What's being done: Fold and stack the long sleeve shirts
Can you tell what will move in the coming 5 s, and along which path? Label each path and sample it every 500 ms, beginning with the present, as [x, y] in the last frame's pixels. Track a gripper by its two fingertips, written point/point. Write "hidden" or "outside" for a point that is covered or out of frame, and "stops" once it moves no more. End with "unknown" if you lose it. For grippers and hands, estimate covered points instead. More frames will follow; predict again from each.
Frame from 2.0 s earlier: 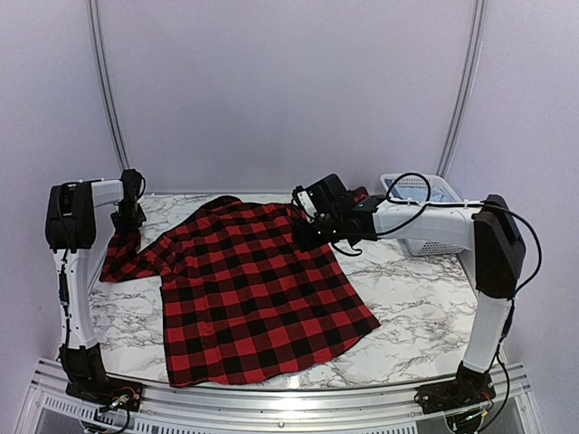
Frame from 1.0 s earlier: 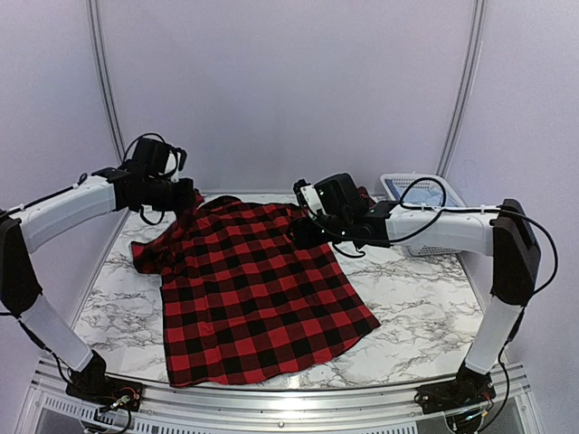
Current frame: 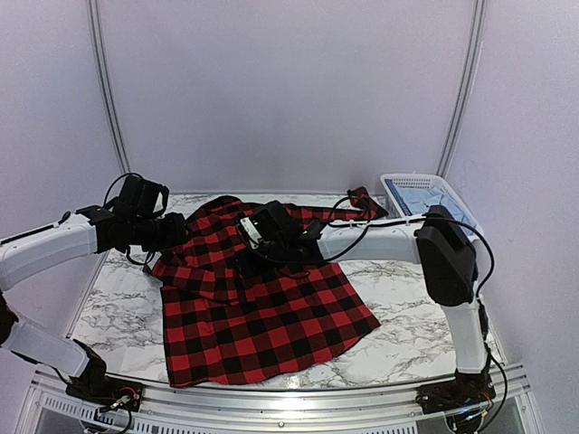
red and black plaid shirt: [258, 289] [258, 289] [258, 289] [258, 289] [258, 287] [258, 284] [258, 280] stops
robot's left gripper: [175, 238]/[193, 233] [165, 247]/[183, 240] [161, 246]/[178, 239] [152, 249]/[169, 241] [144, 236]/[158, 227] [147, 240]/[159, 232] [156, 302]/[169, 294] [168, 368]/[183, 364] [163, 384]/[177, 380] [167, 386]/[177, 383] [184, 380]/[184, 380]
robot's right gripper: [236, 266]/[254, 258] [236, 282]/[252, 274] [228, 283]/[242, 277] [228, 268]/[228, 268] [227, 205]/[227, 205] [238, 183]/[238, 183] [249, 162]/[249, 162] [245, 161]/[245, 161] [244, 161]/[244, 161] [243, 161]/[243, 161] [245, 155]/[245, 155]

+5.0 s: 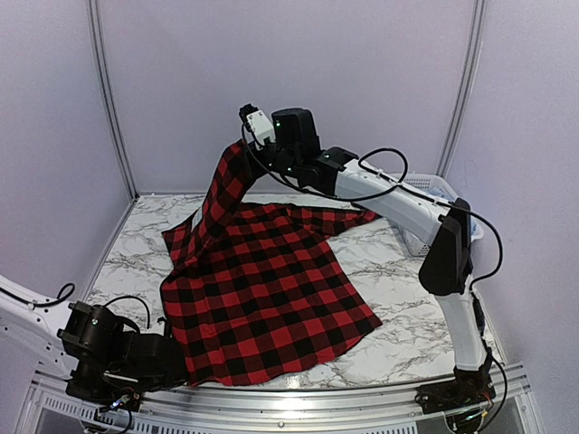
red and black plaid shirt: [259, 278] [272, 271] [277, 271] [277, 273] [278, 281] [276, 285] stops
robot's left gripper: [189, 378]/[189, 378] [231, 335]/[231, 335] [266, 337]/[266, 337] [268, 344]/[281, 347] [238, 286]/[258, 282] [201, 240]/[214, 230] [207, 245]/[220, 235] [204, 246]/[217, 236] [206, 248]/[218, 239] [203, 249]/[216, 240] [194, 252]/[206, 243]
robot's right gripper: [247, 151]/[247, 151] [272, 131]/[272, 131] [286, 142]/[286, 142] [293, 140]/[293, 140] [292, 171]/[292, 171] [256, 238]/[256, 238] [246, 265]/[246, 265] [237, 290]/[237, 290] [240, 317]/[240, 317] [239, 341]/[248, 326] [238, 331]/[250, 315]

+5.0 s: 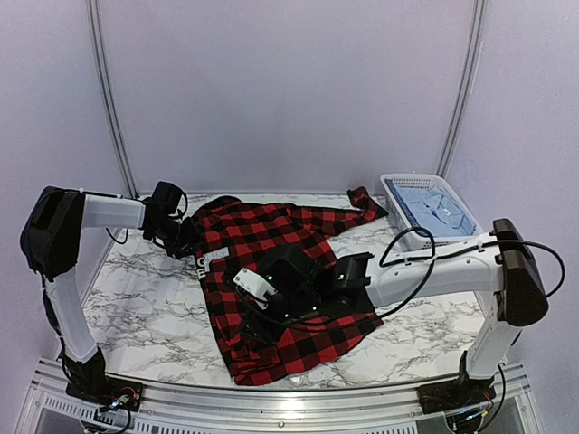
red and black plaid shirt: [276, 286] [276, 286] [275, 285] [274, 284] [274, 284] [274, 284] [271, 282] [263, 274] [253, 265] stops
robot's left gripper: [193, 252]/[205, 242] [201, 231]/[208, 226] [225, 243]/[226, 242] [221, 231]/[228, 226] [187, 219]/[191, 216] [190, 233]/[194, 231] [192, 233]/[192, 233] [180, 217]/[180, 217] [177, 214]/[189, 207] [189, 267]/[203, 262] [177, 331]/[189, 327]
robot's right gripper: [238, 331]/[249, 316] [254, 347]/[260, 340] [254, 338]/[260, 331] [263, 315]/[271, 309] [282, 305]/[290, 300] [294, 299]/[302, 294] [313, 311]/[321, 306] [300, 321]/[309, 316] [316, 292]/[325, 289] [329, 304]/[338, 301] [330, 304]/[339, 301]

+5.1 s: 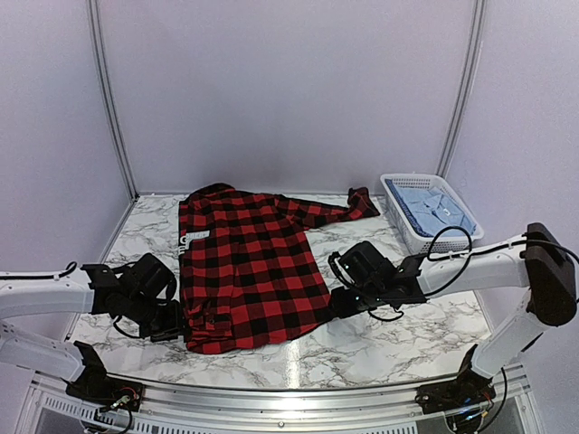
red and black plaid shirt: [253, 265] [252, 267] [250, 274] [250, 278] [250, 278] [250, 278] [248, 277] [247, 277] [244, 276] [243, 276] [244, 285]
robot's left gripper: [178, 336]/[191, 332] [187, 352]/[187, 352] [185, 366]/[185, 366] [179, 360]/[194, 360] [189, 336]/[203, 336] [248, 311]/[257, 311] [257, 320]/[264, 320] [259, 322]/[266, 323] [257, 312]/[266, 313] [256, 312]/[266, 312] [244, 342]/[254, 344]
robot's right gripper: [330, 305]/[339, 302] [326, 307]/[337, 303] [330, 324]/[341, 320] [334, 329]/[342, 327] [334, 326]/[344, 324] [333, 324]/[341, 323] [335, 323]/[337, 323] [311, 307]/[311, 307] [279, 334]/[280, 333] [293, 277]/[310, 274] [319, 227]/[335, 228]

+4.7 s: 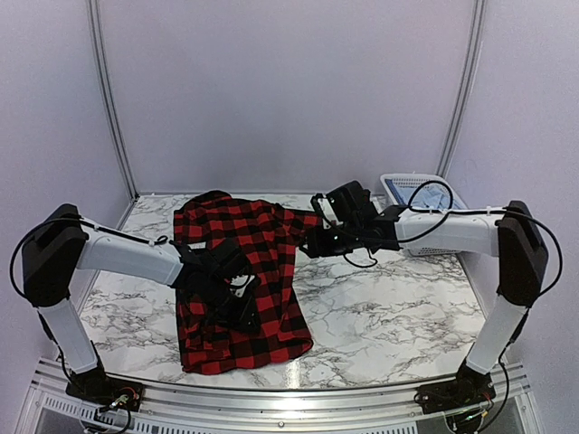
red and black plaid shirt: [243, 276] [245, 294] [242, 296] [242, 296] [242, 296] [242, 296] [241, 295] [239, 294] [237, 292] [235, 291] [230, 290]
robot's left gripper: [249, 331]/[259, 332] [226, 356]/[235, 359] [216, 349]/[227, 352] [255, 316]/[267, 319] [310, 356]/[323, 363] [312, 370]/[324, 378] [311, 372]/[311, 372] [296, 349]/[296, 349] [285, 351]/[285, 351] [277, 353]/[277, 353] [254, 359]/[254, 359]
robot's right gripper: [301, 246]/[317, 245] [336, 213]/[352, 214] [339, 204]/[357, 205] [343, 222]/[351, 222] [339, 210]/[346, 210] [339, 213]/[345, 213] [340, 213]/[347, 213] [341, 212]/[349, 212] [341, 219]/[349, 219] [342, 210]/[342, 210] [305, 156]/[305, 156]

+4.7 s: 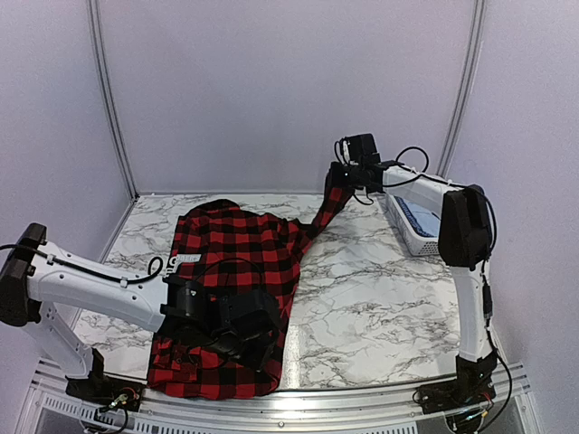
red and black plaid shirt: [234, 290] [226, 289] [220, 288] [217, 288] [215, 289] [213, 291] [212, 295] [211, 301] stops
robot's left gripper: [265, 356]/[265, 356] [243, 361]/[243, 361] [231, 367]/[231, 367] [218, 371]/[218, 371] [212, 374]/[212, 374] [211, 376]/[211, 376] [203, 379]/[203, 379] [202, 376]/[209, 376] [186, 336]/[205, 332] [174, 284]/[191, 277] [204, 262]/[221, 254]
robot's right gripper: [332, 178]/[332, 178] [265, 158]/[265, 158] [227, 168]/[227, 168] [214, 150]/[214, 150] [210, 167]/[210, 167] [208, 166]/[208, 166] [207, 172]/[207, 172] [208, 204]/[208, 204] [205, 218]/[205, 218] [222, 273]/[226, 272] [244, 273]/[258, 267]

